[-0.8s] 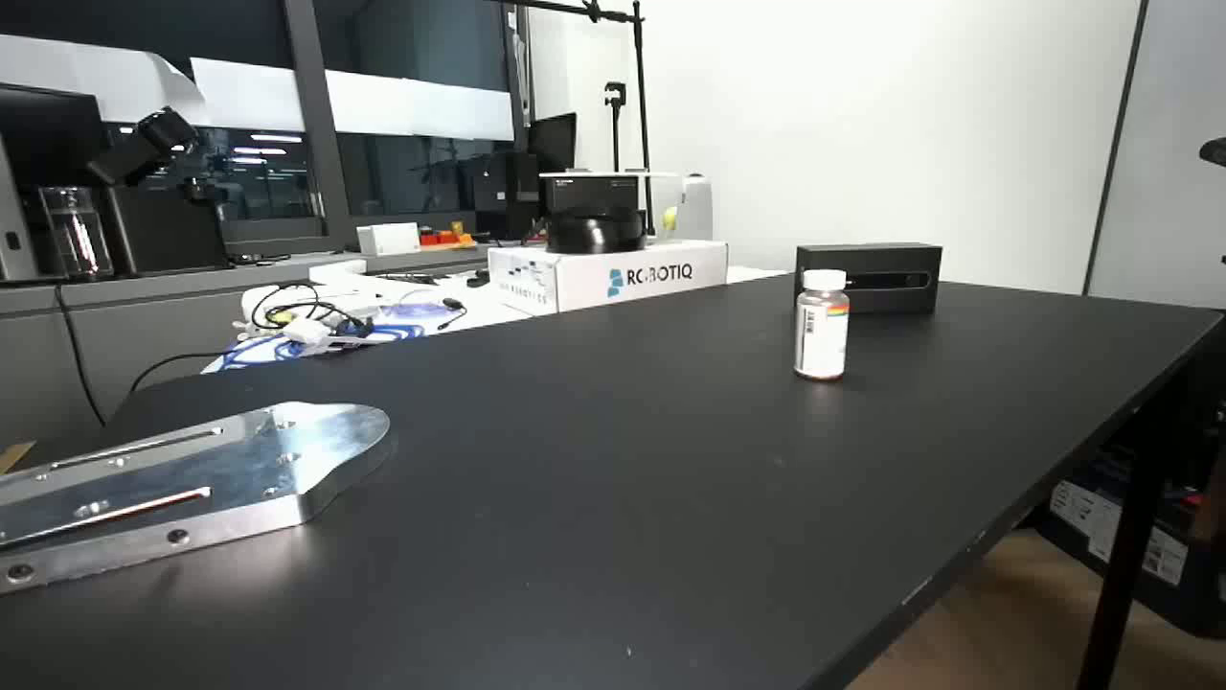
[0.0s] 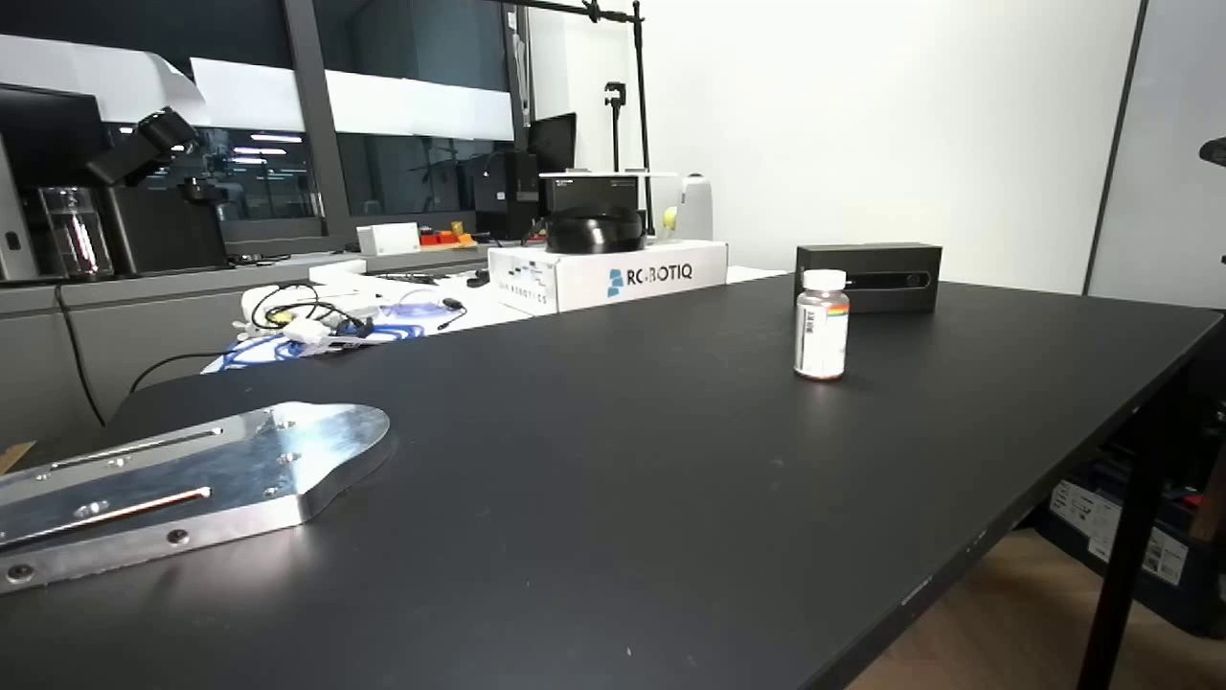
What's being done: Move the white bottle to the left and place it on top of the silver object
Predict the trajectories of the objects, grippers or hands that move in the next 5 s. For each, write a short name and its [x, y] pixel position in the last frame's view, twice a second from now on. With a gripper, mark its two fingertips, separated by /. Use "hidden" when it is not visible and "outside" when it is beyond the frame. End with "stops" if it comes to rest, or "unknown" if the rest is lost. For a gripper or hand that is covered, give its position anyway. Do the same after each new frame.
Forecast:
white pill bottle: [822, 326] [822, 326] [822, 326] [822, 326] [822, 326] [821, 326] [818, 326] [789, 281] [777, 254] [713, 262] [556, 282]
gripper: outside [880, 45]/[820, 21] [855, 167]/[798, 161] [869, 209]/[812, 209] [868, 254]/[813, 257] [857, 285]/[803, 291] [842, 304]/[810, 309] [813, 262]/[783, 266] [798, 218]/[768, 220] [773, 226]/[742, 228] [594, 267]/[559, 274]

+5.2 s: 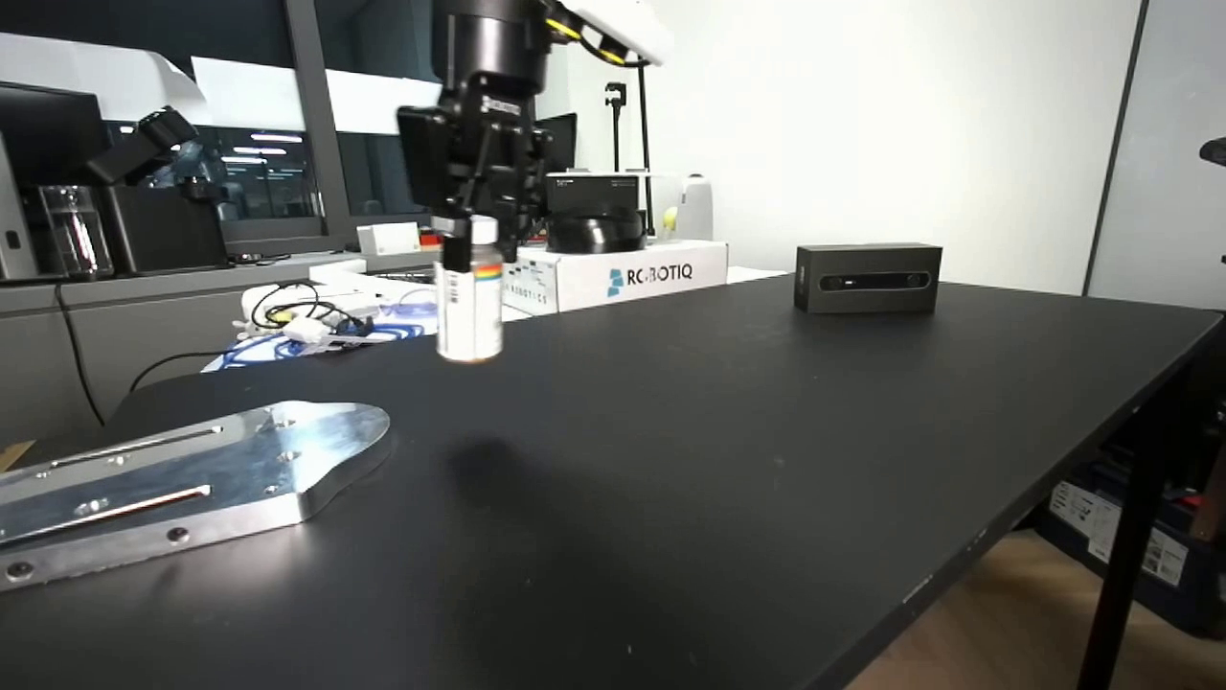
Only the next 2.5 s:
white pill bottle: [469, 291] [379, 277] [345, 328] [327, 352] [314, 365] [305, 374]
gripper: [505, 261]/[463, 269] [407, 242]/[357, 247] [384, 302]/[338, 312] [342, 334]/[290, 349] [327, 297]/[229, 315] [315, 216]/[211, 215]

